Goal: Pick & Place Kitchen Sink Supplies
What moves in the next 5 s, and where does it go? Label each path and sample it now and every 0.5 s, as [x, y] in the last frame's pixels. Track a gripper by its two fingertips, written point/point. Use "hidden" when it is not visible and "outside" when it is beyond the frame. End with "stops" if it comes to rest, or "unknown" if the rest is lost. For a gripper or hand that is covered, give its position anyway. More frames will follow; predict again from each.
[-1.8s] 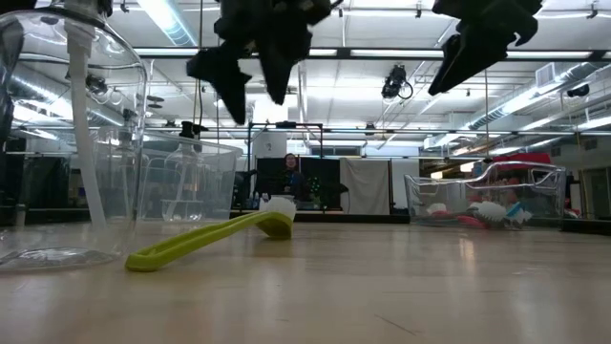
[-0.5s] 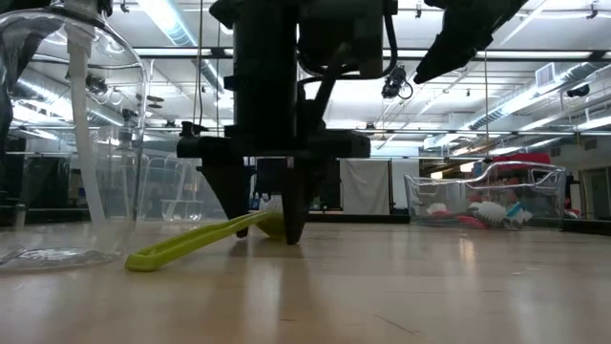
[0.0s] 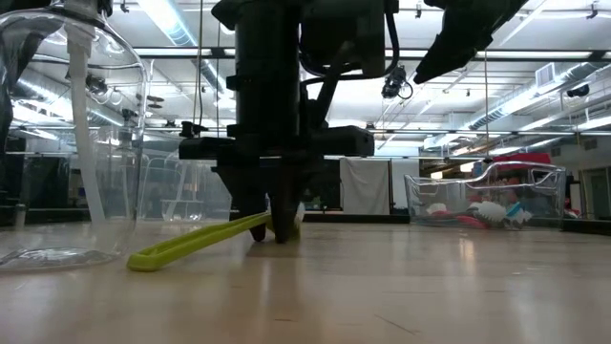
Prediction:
green dish brush: [217, 233] [189, 213] [235, 155] [281, 96] [316, 50] [344, 17] [373, 2] hidden hidden hidden hidden
empty clear pump bottle: [69, 134] [46, 132] [39, 131] [32, 131] stops
robot's left gripper: [255, 243]/[276, 247] [247, 233]/[255, 235] [294, 170]/[303, 169] [310, 106]/[316, 103] [327, 50]/[332, 45] [357, 8]/[360, 2] outside outside outside outside outside
robot's right gripper: [417, 74]/[415, 83] [417, 74]/[415, 83] [414, 70]/[412, 80] [415, 64]/[412, 77] [400, 28]/[395, 50] outside/[377, 17] outside outside outside outside outside

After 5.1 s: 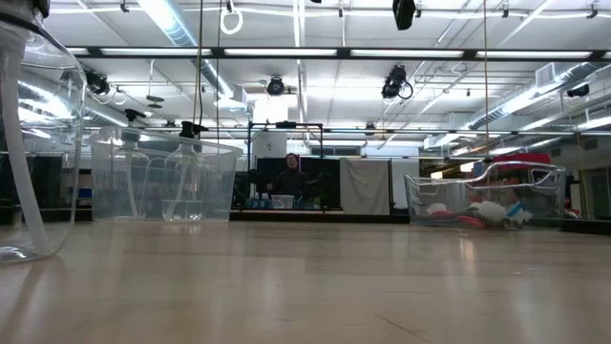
green dish brush: hidden hidden hidden hidden hidden [419, 28] [448, 68] [472, 106] [473, 133] [474, 161] [478, 186]
robot's left gripper: outside outside outside outside outside outside outside outside [262, 6]/[263, 5] stops
robot's right gripper: outside outside outside outside outside/[375, 7] [417, 39]/[417, 46] [455, 98]/[458, 103] [486, 125]/[491, 126] [486, 155]/[492, 155] [485, 173]/[491, 173] [491, 184]/[500, 184]

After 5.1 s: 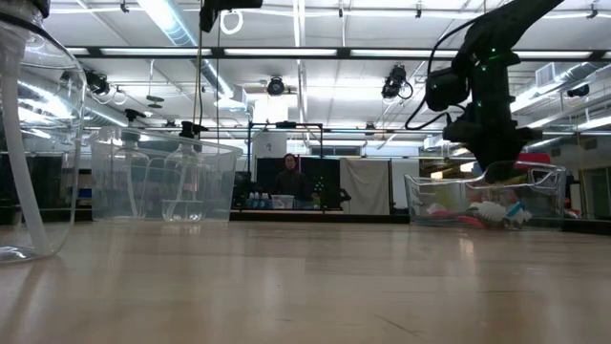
green dish brush: [479, 191] [481, 208] stops
robot's left gripper: [262, 6]/[263, 3] [259, 14]/[261, 12] [258, 14]/outside outside outside outside outside [103, 3]/outside [82, 3]/outside [87, 22]/outside [70, 18]/outside
robot's right gripper: [491, 184]/[502, 184] [489, 179]/[504, 179] [421, 95]/[427, 107] [408, 56]/[410, 72] [412, 64]/[415, 79] [417, 69]/[420, 83] [416, 71]/[419, 85] stops

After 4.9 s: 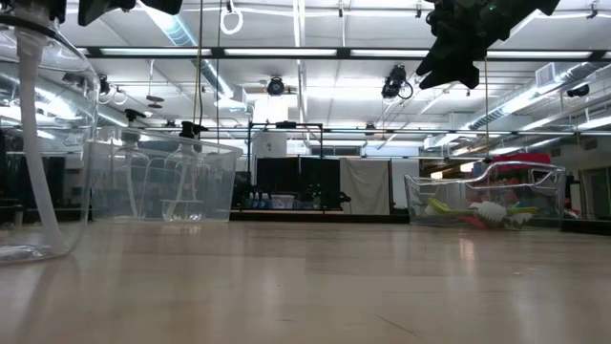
empty clear pump bottle: [38, 131] [44, 128] [74, 106] [153, 67] [203, 56] [193, 63] [177, 69] [155, 74] [145, 94] [145, 117] [147, 139]
robot's left gripper: [75, 20]/outside [65, 17]/outside [104, 7]/outside [178, 13]/[154, 3] [212, 15]/[204, 8] [199, 37]/[197, 32] [185, 27]/[184, 21] [163, 32]/[162, 26] [151, 57]/[150, 52] [155, 82]/[155, 78] [157, 104]/[157, 99]

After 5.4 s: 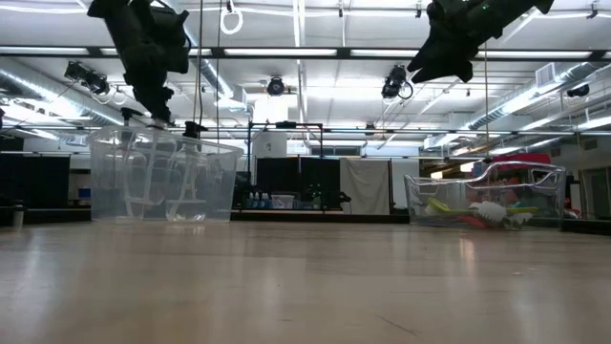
empty clear pump bottle: [148, 158] [148, 159] [154, 142] [151, 144] [148, 151] [146, 152] [145, 152] [145, 152] [145, 152] [141, 152] [126, 152]
translucent plastic bin: [164, 176] [164, 176] [159, 175] [159, 175] [158, 174] [158, 174] [158, 174] [158, 174] [158, 174] [155, 173] [145, 171]
clear bottle with black pump: [127, 167] [127, 167] [119, 165] [120, 165] [121, 166] [116, 166] [114, 165] [114, 165] [114, 165] [110, 165] [96, 163]
clear pump bottle with liquid: [189, 174] [189, 174] [189, 173] [186, 173] [187, 173] [187, 173] [187, 173] [187, 173] [187, 173] [185, 173] [176, 171]
robot's left gripper: [162, 125]/[162, 120] [161, 127]/[160, 122] [167, 109]/[167, 104] [165, 111]/[164, 106] [165, 117]/[164, 110] [157, 121]/[157, 113] [168, 101]/[169, 91] [174, 107]/[179, 93] [168, 119]/[173, 107] [171, 114]/[173, 108] [161, 110]/[163, 105]

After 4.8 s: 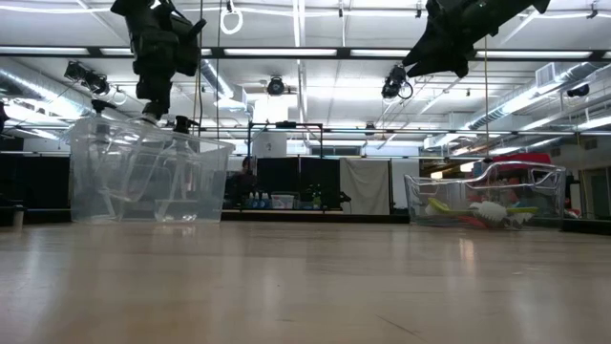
empty clear pump bottle: [130, 153] [122, 147] [115, 138] [109, 138] [118, 140] stops
translucent plastic bin: [149, 172] [143, 171] [139, 170] [131, 168] stops
clear bottle with black pump: [101, 164] [96, 163] [95, 162] [85, 161] stops
clear pump bottle with liquid: [179, 172] [175, 171] [173, 170] [166, 169] stops
robot's left gripper: [165, 112]/[166, 108] [161, 103]/[162, 98] [142, 87]/[143, 80] [139, 82]/[141, 71] [144, 95]/[149, 75] [161, 39]/[165, 21] [122, 1]/outside [99, 23]/[99, 22] [98, 66]/[98, 66] [107, 106]/[107, 106] [117, 135]/[117, 135]
robot's right gripper: [402, 65]/[407, 75] [402, 65]/[407, 75] [402, 65]/[407, 75] [402, 65]/[407, 75] [402, 65]/[406, 74] [393, 49]/[398, 59] [393, 49]/[398, 59] [394, 50]/[398, 60] [395, 54]/[400, 63] [397, 58]/[402, 66] [398, 60]/[403, 67]

